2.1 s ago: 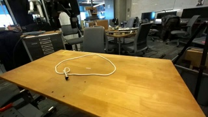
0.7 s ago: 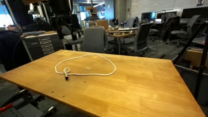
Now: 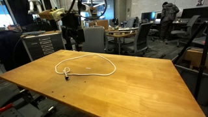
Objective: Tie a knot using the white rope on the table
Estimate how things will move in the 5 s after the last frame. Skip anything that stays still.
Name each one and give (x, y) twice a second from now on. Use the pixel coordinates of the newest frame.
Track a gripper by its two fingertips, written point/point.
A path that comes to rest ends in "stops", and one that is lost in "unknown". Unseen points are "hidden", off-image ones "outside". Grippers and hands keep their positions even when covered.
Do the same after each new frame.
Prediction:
gripper: (80, 51)/(70, 48) (85, 57)/(76, 54) (79, 62)/(69, 59) (71, 68)/(58, 67) (76, 66)/(64, 69) (75, 68)/(69, 70) (71, 67)/(69, 68) (72, 64)/(66, 65) (79, 67)/(67, 70) (77, 69)/(68, 70) (76, 72)/(74, 72)

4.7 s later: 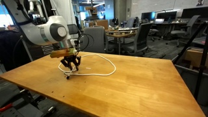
white rope: (85, 67) (88, 66) (92, 71) (97, 77) (99, 79) stops
gripper: (78, 70)/(72, 71) (78, 69)/(77, 70) (91, 60)/(90, 60) (106, 72)/(103, 72) (101, 64)/(90, 65) (77, 69)/(63, 69) (67, 71)/(54, 71) (72, 69)/(58, 72) (73, 71)/(60, 77) (70, 72)/(58, 78) (70, 72)/(65, 74)

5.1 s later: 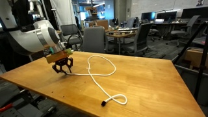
white rope: (99, 79) (99, 79) (101, 76) (102, 77) (103, 77) stops
gripper: (70, 72)/(66, 74) (65, 68)/(64, 68) (76, 45)/(75, 46) (96, 53)/(95, 53) (97, 52)/(96, 52) (94, 55)/(93, 55) (96, 54)/(92, 55) (102, 52)/(96, 54) (108, 55)/(99, 59) (108, 58)/(104, 59) (106, 59)/(105, 59)

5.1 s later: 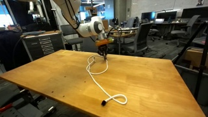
gripper: (106, 59)/(105, 59) (102, 55)/(101, 55) (92, 46)/(91, 46) (85, 55)/(84, 55) (93, 63)/(90, 63) (96, 58)/(87, 58) (95, 48)/(85, 50) (96, 53)/(87, 55) (97, 55)/(88, 56) (97, 58)/(92, 59) (92, 57)/(91, 57)

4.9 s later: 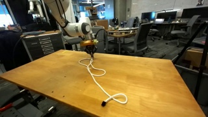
white rope: (100, 79) (98, 77) (92, 75) (78, 72) (74, 72) (77, 73) stops
gripper: (93, 57)/(92, 57) (80, 49)/(79, 50) (57, 44)/(56, 44) (31, 40)/(30, 40) (44, 37)/(43, 38) (52, 38)/(50, 40) (54, 41)/(50, 44) (57, 50)/(49, 53) (55, 51)/(46, 54) (54, 53)/(45, 55) (56, 59)/(46, 61)

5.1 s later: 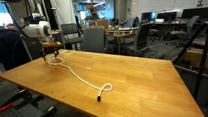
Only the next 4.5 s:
white rope: (77, 73) (77, 73) (77, 72) (69, 62) (62, 51) (58, 43) (61, 42) (65, 56) (66, 60) (67, 62)
gripper: (56, 59)/(46, 61) (55, 59)/(50, 61) (52, 59)/(51, 60) (54, 46)/(53, 46) (44, 20)/(44, 21) outside outside (61, 34)/(60, 36) (65, 48)/(64, 49) (65, 53)/(60, 55)

